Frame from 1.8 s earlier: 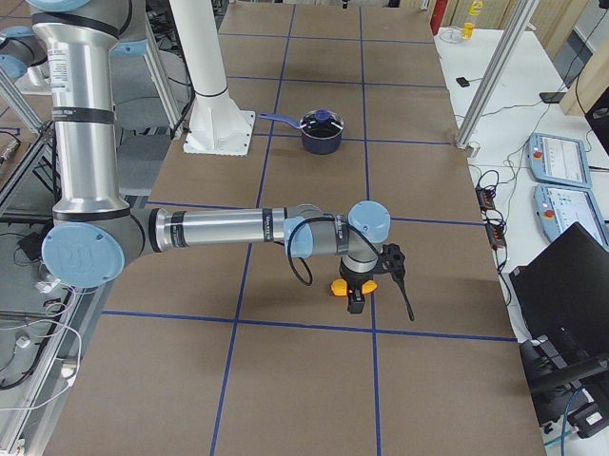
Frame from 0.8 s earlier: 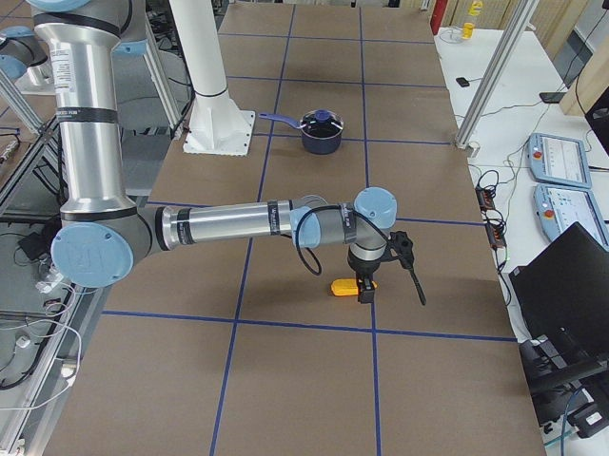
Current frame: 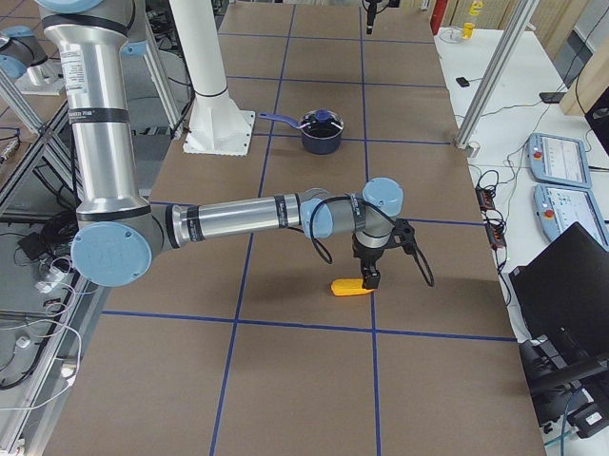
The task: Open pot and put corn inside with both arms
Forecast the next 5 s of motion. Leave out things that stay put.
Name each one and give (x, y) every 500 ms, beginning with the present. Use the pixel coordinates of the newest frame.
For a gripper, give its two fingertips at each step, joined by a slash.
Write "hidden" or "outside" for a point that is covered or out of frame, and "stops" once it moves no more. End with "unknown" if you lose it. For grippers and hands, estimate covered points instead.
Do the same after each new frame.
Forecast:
yellow corn cob: (353, 287) (353, 287) (353, 287) (353, 287) (353, 288) (354, 289) (364, 272) (372, 252) (375, 227) stops
robot's left gripper: (370, 26)/(368, 33) (361, 43)/(361, 52) (350, 55)/(351, 66) (341, 60)/(341, 73) (338, 63)/(338, 75) (338, 63)/(338, 75) (337, 64)/(337, 76) (327, 78)/(326, 91) (329, 93)/(327, 106) (325, 102)/(323, 115) (326, 109)/(323, 122)
robot's right gripper: (357, 258)/(366, 286) (352, 262)/(360, 290) (362, 263)/(371, 289) (359, 271)/(368, 297) (350, 274)/(358, 298) (346, 284)/(351, 299) (351, 277)/(355, 287) (367, 247)/(372, 257) (369, 223)/(374, 232) stops

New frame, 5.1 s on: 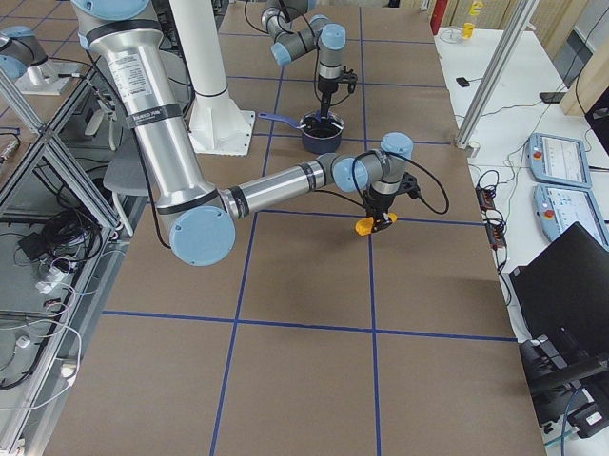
yellow corn cob: (376, 223) (375, 224) (374, 225) (373, 217) (364, 193) (341, 155) (322, 121) (322, 128) stops
glass lid with blue knob: (322, 122) (322, 122) (322, 122) (323, 120) (330, 112) (344, 96) (356, 83) (356, 82) (354, 77) (352, 69) (351, 70)
robot's left gripper: (326, 109)/(323, 122) (324, 112)/(322, 123) (323, 113)/(321, 123) (323, 112)/(321, 121) (330, 103)/(329, 113) (345, 85)/(343, 94) (355, 73)/(352, 81) (356, 72)/(353, 80) (355, 69)/(352, 77) (353, 56)/(349, 62) (352, 53)/(347, 60)
robot's right gripper: (368, 222)/(373, 231) (367, 223)/(373, 232) (367, 223)/(372, 233) (367, 221)/(372, 230) (358, 191)/(364, 199) (334, 143)/(339, 152) (314, 118)/(319, 126) (309, 117)/(314, 125) (310, 109)/(321, 126) (318, 109)/(329, 126) (320, 114)/(331, 131)

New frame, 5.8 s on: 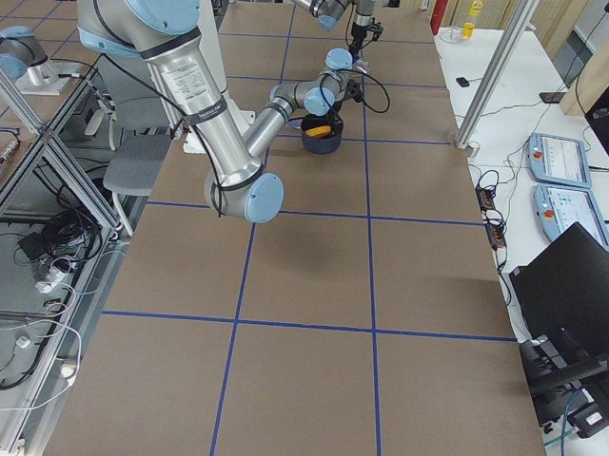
robot's left gripper: (354, 57)/(350, 63) (353, 58)/(348, 63) (353, 55)/(347, 63) (359, 44)/(354, 52) (367, 15)/(363, 24) (349, 6)/(346, 15) stops
robot's right gripper: (321, 117)/(332, 135) (322, 118)/(332, 135) (323, 118)/(334, 135) (335, 121)/(346, 138) (345, 124)/(355, 142) (349, 126)/(359, 144) (355, 130)/(365, 148) (382, 162)/(393, 181) (360, 238)/(370, 266) (324, 273)/(329, 306) (324, 274)/(329, 306)

